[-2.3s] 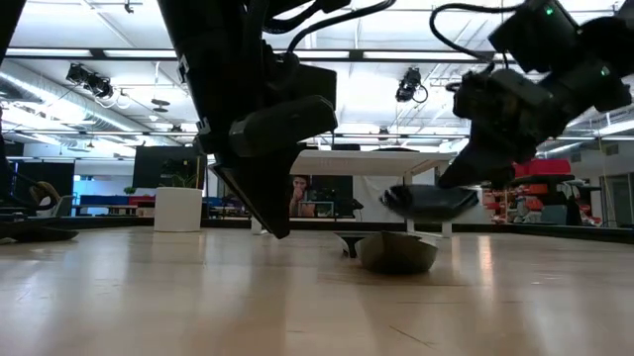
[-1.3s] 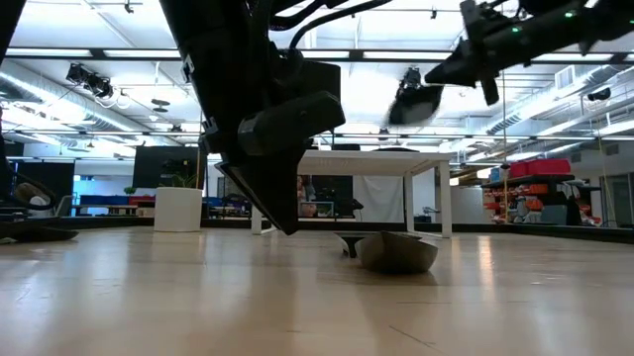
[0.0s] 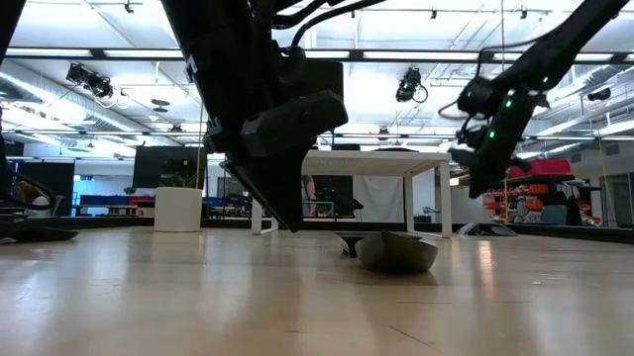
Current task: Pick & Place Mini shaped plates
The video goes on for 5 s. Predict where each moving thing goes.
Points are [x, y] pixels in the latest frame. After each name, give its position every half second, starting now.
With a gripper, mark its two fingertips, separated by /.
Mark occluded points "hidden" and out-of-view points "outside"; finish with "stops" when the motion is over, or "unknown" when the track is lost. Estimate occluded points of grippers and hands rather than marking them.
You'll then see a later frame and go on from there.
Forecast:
black oval mini plate: [486, 229] [486, 229] [486, 229] [486, 229] [488, 230] [502, 231] [530, 233] [564, 235] [592, 237] stops
small white table: [352, 192] [352, 192] [352, 192] [352, 192] [352, 192] [352, 192] [352, 192] [340, 191] [324, 189] stops
robot's left gripper: [290, 224]/[298, 228] [290, 225]/[297, 228] [283, 229]/[291, 233] [276, 228]/[283, 233] [278, 228]/[284, 233] [278, 229]/[285, 233] [279, 228]/[285, 233] [279, 228]/[285, 233] [279, 228]/[285, 233] [280, 227]/[286, 232] [290, 223]/[297, 228]
robot's right gripper: [471, 196]/[472, 196] [462, 204]/[462, 204] [474, 203]/[474, 203] [475, 214]/[475, 214] [473, 226]/[473, 226] [480, 229]/[480, 228] [508, 231]/[508, 230] [543, 230]/[543, 230] [566, 222]/[566, 222] [544, 190]/[543, 190] [430, 148]/[430, 148]

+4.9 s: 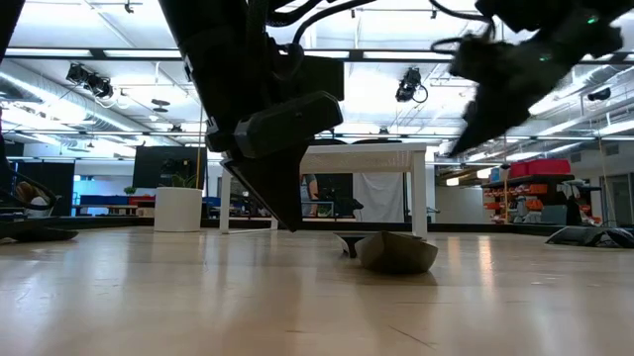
black oval mini plate: [592, 237] [592, 237] [592, 237] [592, 237] [592, 237] [569, 240] [561, 241] [556, 241] [523, 242] [484, 244] [458, 245]
robot's left gripper: [290, 223]/[297, 228] [290, 223]/[297, 228] [291, 223]/[298, 227] [291, 223]/[298, 227] [294, 221]/[301, 225] [294, 221]/[301, 226] [292, 222]/[298, 226] [293, 221]/[300, 225] [322, 214]/[329, 218] [375, 201]/[382, 203] [429, 174]/[442, 168]
robot's right gripper: [455, 158]/[455, 158] [415, 151]/[415, 151] [413, 165]/[413, 165] [470, 194]/[470, 194] [583, 210]/[583, 210] [576, 231]/[576, 231] [503, 161]/[503, 161] [622, 200]/[597, 197] [583, 240]/[545, 240] [512, 198]/[475, 199] [517, 243]/[486, 240]

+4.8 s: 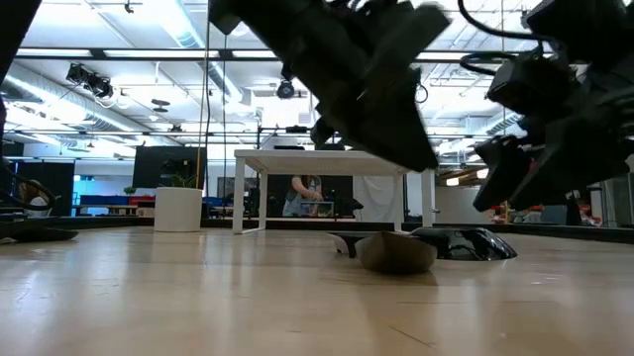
black oval mini plate: [461, 244] [458, 245] [473, 243] [482, 243] [492, 248] [492, 248] [485, 241] [473, 228] [471, 227] [476, 233] [480, 237]
black rectangular mini plate: [369, 244] [361, 244] [355, 243] stops
robot's left gripper: [423, 168]/[434, 165] [419, 238]/[428, 236] [420, 243]/[426, 241] [429, 235]/[435, 234] [431, 229]/[437, 227] [433, 244]/[439, 242] [422, 255]/[428, 254] [420, 248]/[426, 247] [425, 241]/[431, 240] [457, 204]/[463, 201] [447, 203]/[454, 200]
robot's right gripper: [512, 205]/[479, 207] [518, 262]/[485, 256] [544, 249]/[498, 250] [527, 191]/[486, 203] [555, 183]/[520, 202] [573, 259]/[536, 264] [572, 241]/[529, 253] [556, 206]/[514, 227] [536, 122]/[496, 159] [515, 119]/[482, 152] [517, 132]/[488, 161]

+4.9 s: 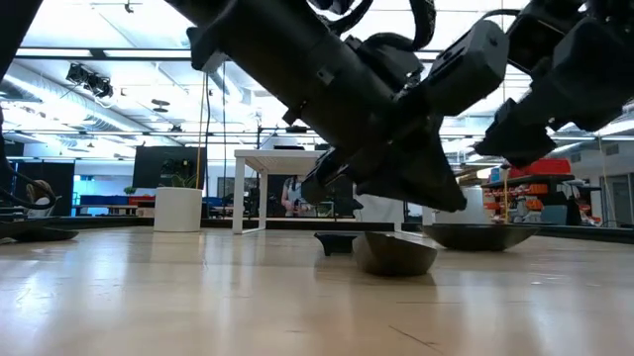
black oval mini plate: [480, 237] [480, 237] [481, 237] [481, 237] [391, 114] [369, 115] [371, 149] stops
robot's left gripper: [458, 203]/[464, 201] [375, 229]/[381, 227] [371, 211]/[377, 209] [370, 211]/[377, 209] [371, 211]/[378, 209] [378, 202]/[385, 200] [389, 195]/[396, 192] [389, 190]/[396, 187] [346, 120]/[352, 117] [116, 185]/[121, 185] [84, 247]/[116, 241]
robot's right gripper: [511, 119]/[478, 151] [511, 202]/[514, 209] [496, 237]/[501, 240] [488, 231]/[488, 231] [399, 96]/[399, 96] [384, 116]/[384, 116] [381, 140]/[384, 142] [393, 67]/[398, 76] [507, 63]/[494, 81] [556, 133]/[548, 141] [553, 140]/[545, 148]

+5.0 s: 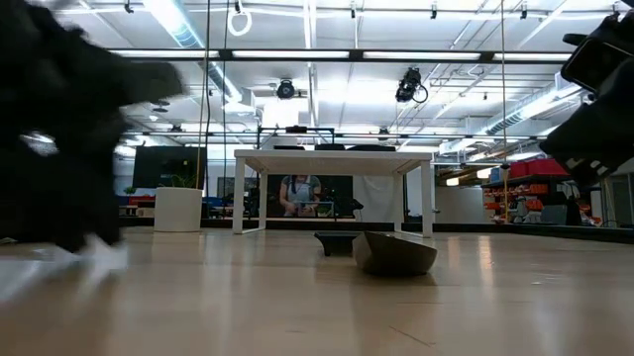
black rectangular mini plate: [355, 243] [355, 243] [385, 244] [397, 244] [400, 245] [412, 246] [421, 246] [421, 246] [420, 246] [417, 244] [416, 239]
robot's left gripper: [84, 247]/[116, 241] [315, 230]/[338, 218] [337, 222]/[351, 213] [336, 210]/[352, 199] [342, 204]/[371, 184] [363, 250]/[390, 238] [368, 204]/[391, 198] [376, 216]/[398, 212] [371, 245]/[385, 245] [378, 252]/[379, 252] [380, 247]/[382, 247]
robot's right gripper: [553, 140]/[545, 148] [539, 139]/[533, 147] [536, 139]/[530, 147] [535, 139]/[530, 147] [535, 139]/[530, 147] [534, 139]/[528, 147] [534, 141]/[529, 148] [535, 166]/[517, 173] [479, 230]/[465, 226] [458, 242]/[456, 242] [441, 223]/[441, 223]

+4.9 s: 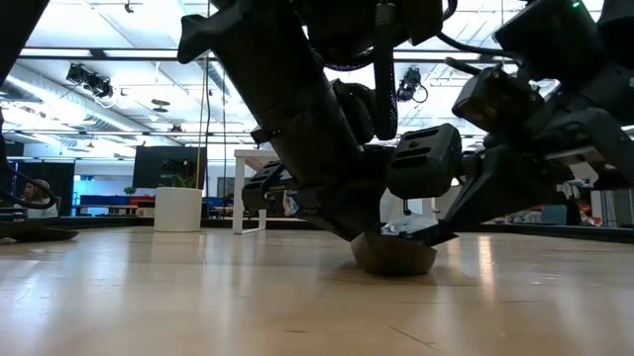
black rectangular mini plate: [413, 237] [429, 245] [433, 247] [416, 244] [413, 241] [412, 227] [499, 246] [551, 257] [534, 256] [507, 243] [511, 220]
robot's left gripper: [378, 250]/[380, 250] [385, 235]/[388, 235] [374, 246]/[376, 246] [384, 246]/[385, 246] [387, 242]/[388, 242] [389, 234]/[390, 234] [439, 197]/[440, 197] [453, 226]/[455, 226] [468, 253]/[469, 253] [463, 252]/[465, 252] [482, 244]/[484, 244]
robot's right gripper: [444, 226]/[443, 226] [429, 151]/[429, 152] [494, 199]/[493, 199] [458, 243]/[457, 243] [447, 230]/[446, 230] [429, 203]/[429, 204] [403, 173]/[403, 174] [630, 238]/[629, 238] [566, 259]/[566, 259] [537, 240]/[536, 240] [513, 185]/[513, 185]

